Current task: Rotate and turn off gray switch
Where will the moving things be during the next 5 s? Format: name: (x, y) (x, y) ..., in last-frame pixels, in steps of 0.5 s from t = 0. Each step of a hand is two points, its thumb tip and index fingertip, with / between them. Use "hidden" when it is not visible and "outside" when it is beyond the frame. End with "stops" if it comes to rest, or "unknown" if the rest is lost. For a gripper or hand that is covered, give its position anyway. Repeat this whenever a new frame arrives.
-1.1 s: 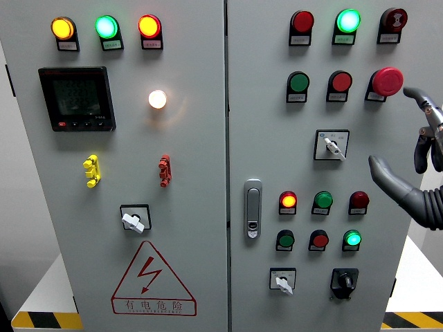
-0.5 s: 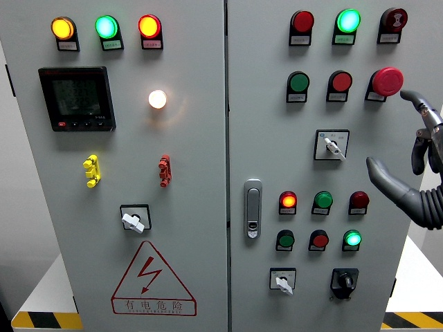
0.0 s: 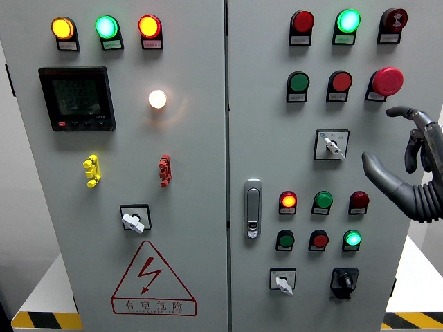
gray robot hand: (365, 155)/(388, 112) (357, 156)/(375, 140) (350, 157)/(370, 146) (340, 153)/(362, 145) (332, 151)/(354, 145) (327, 154)/(349, 150) (324, 155)/(346, 153) (324, 156)/(345, 154) (322, 155)/(344, 155) stops

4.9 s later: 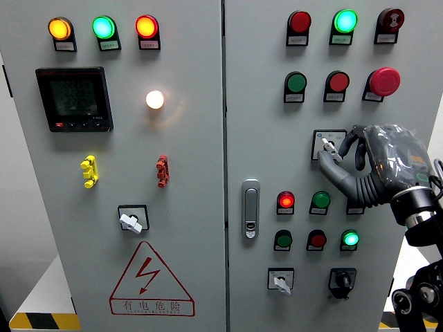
gray robot hand: (320, 153)/(341, 155) (319, 151)/(339, 153) (324, 146)/(338, 153) (325, 145)/(338, 154) (324, 144)/(337, 154) (324, 142)/(336, 154) (324, 142)/(337, 156) (326, 143)/(339, 159) (329, 143)/(342, 160) (344, 142)/(351, 154) (368, 150)/(369, 144)

